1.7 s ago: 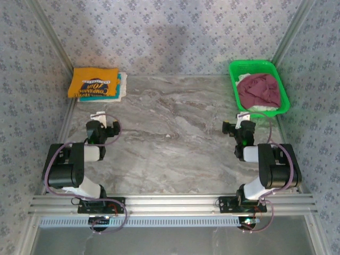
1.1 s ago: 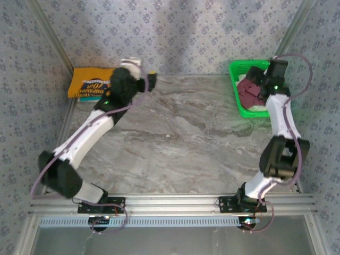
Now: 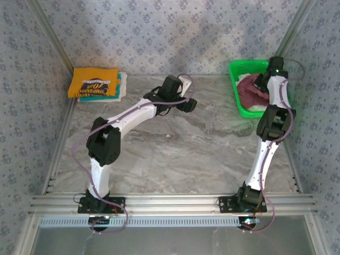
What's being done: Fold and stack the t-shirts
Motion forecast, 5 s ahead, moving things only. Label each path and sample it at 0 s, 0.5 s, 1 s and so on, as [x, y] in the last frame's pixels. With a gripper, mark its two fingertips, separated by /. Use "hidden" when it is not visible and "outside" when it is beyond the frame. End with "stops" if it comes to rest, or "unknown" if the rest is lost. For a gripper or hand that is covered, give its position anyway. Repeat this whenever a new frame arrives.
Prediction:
maroon t-shirt with star print: [258, 91] [229, 106] [200, 120] [177, 131] [177, 131] [176, 131] [168, 130] [175, 126] [170, 128] [157, 135] [168, 139]
robot's left gripper: [179, 95]/[194, 103] [153, 71]/[170, 81] [142, 95]/[157, 103] [142, 125]/[154, 129] [142, 156]/[153, 157] [141, 154]/[141, 154] [123, 138]/[123, 138] [113, 110]/[113, 110] [94, 89]/[94, 89] [63, 90]/[63, 90] [116, 64]/[116, 64]
robot's right gripper: [260, 87]/[260, 87] [248, 48]/[248, 48] [191, 54]/[192, 54] [184, 94]/[193, 94] [203, 113]/[213, 115] [213, 119]/[223, 123] [214, 124]/[214, 124] [220, 104]/[220, 104] [235, 87]/[235, 87] [245, 100]/[245, 100] [227, 82]/[227, 82]

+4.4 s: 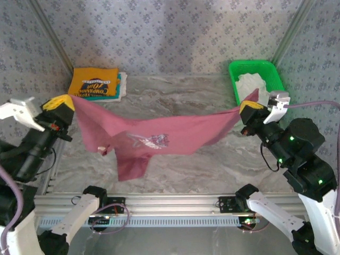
maroon t-shirt with star print: [155, 134] [168, 139] [171, 142] [174, 146] [174, 147] [174, 147] [174, 146] [174, 145] [174, 145] [173, 140] [172, 123]
robot's left gripper: [70, 94]/[70, 94] [105, 57]/[105, 57] [123, 72]/[135, 72] [136, 102]/[148, 100] [143, 101]/[152, 99] [146, 108]/[151, 106] [149, 95]/[149, 95] [151, 85]/[160, 85] [134, 113]/[136, 113] [136, 107]/[137, 107] [138, 89]/[140, 89]
robot's right gripper: [242, 102]/[243, 102] [232, 81]/[232, 81] [208, 81]/[218, 84] [204, 105]/[214, 107] [206, 103]/[216, 105] [207, 105]/[217, 107] [207, 106]/[217, 108] [207, 106]/[218, 108] [213, 110]/[213, 110] [213, 109]/[213, 109] [212, 94]/[212, 95]

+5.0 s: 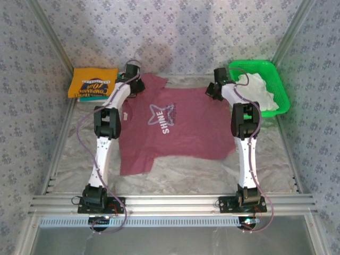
maroon t-shirt with star print: [172, 123] [172, 123] [172, 123] [172, 123] [172, 124] [171, 125] [172, 125] [172, 125] [172, 123] [172, 119] [173, 116]
robot's left gripper: [138, 89]/[140, 88] [127, 80]/[135, 77] [117, 146]/[127, 142] [119, 167]/[128, 163] [119, 174]/[125, 172] [124, 165]/[124, 165] [122, 162]/[122, 162] [119, 160]/[119, 160] [117, 158]/[117, 158] [119, 131]/[119, 131] [122, 121]/[122, 121]
robot's right gripper: [211, 94]/[212, 94] [206, 83]/[214, 86] [208, 132]/[219, 133] [209, 130]/[221, 131] [210, 129]/[223, 130] [229, 138]/[239, 144] [223, 152]/[228, 156] [226, 153]/[226, 153] [226, 154]/[226, 154] [227, 143]/[228, 143] [229, 137]/[229, 137]

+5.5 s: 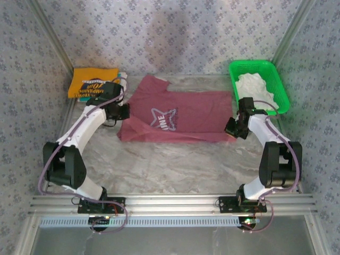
robot's left gripper: [124, 115]/[124, 115] [122, 97]/[127, 96] [125, 120]/[131, 118] [136, 121]/[143, 120] [136, 128]/[143, 125] [140, 129]/[146, 128] [143, 122]/[144, 122] [149, 107]/[154, 107] [145, 106]/[152, 105] [152, 115]/[156, 114] [156, 108]/[157, 108]
robot's right gripper: [229, 133]/[229, 134] [228, 113]/[232, 115] [222, 128]/[227, 130] [215, 121]/[219, 123] [216, 119]/[220, 121] [215, 119]/[219, 121] [215, 120]/[219, 122] stops

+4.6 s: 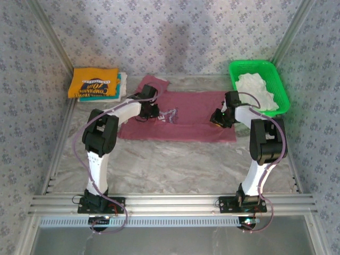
maroon t-shirt with star print: [175, 114] [175, 114] [175, 115] [175, 116] [175, 118] [176, 119] [176, 119] [173, 122] stops
robot's left gripper: [153, 114]/[155, 114] [158, 108]/[159, 108] [149, 111]/[156, 112] [125, 131]/[131, 129] [118, 140]/[122, 138] [118, 138]/[123, 135] [124, 135]/[128, 133] [120, 140]/[124, 138] [117, 144]/[122, 141] stops
robot's right gripper: [212, 121]/[216, 123] [212, 121]/[217, 123] [212, 122]/[217, 124] [219, 128]/[224, 131] [224, 134]/[229, 138] [219, 128]/[226, 131] [220, 125]/[227, 128] [205, 116]/[212, 116] [185, 131]/[190, 124] [191, 136]/[194, 128] [191, 135]/[194, 127]

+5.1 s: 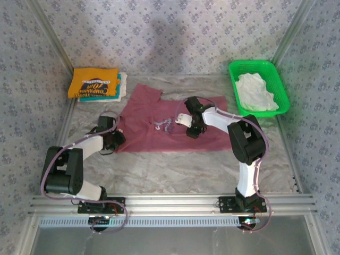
robot's left gripper: [118, 142]/[122, 140] [118, 142]/[122, 139] [115, 143]/[119, 140] [112, 144]/[117, 141] [111, 145]/[115, 142] [111, 145]/[115, 142] [111, 145]/[115, 142] [111, 145]/[115, 142] [111, 145]/[115, 142] [110, 145]/[115, 142] [115, 138]/[122, 135]
robot's right gripper: [192, 134]/[195, 126] [198, 128]/[201, 122] [207, 125]/[212, 118] [212, 116]/[218, 115] [216, 131]/[222, 132] [217, 133]/[219, 133] [226, 133]/[226, 133] [224, 133]/[228, 135] [223, 142]/[224, 143] [227, 144]/[230, 146] [218, 134]/[224, 135]

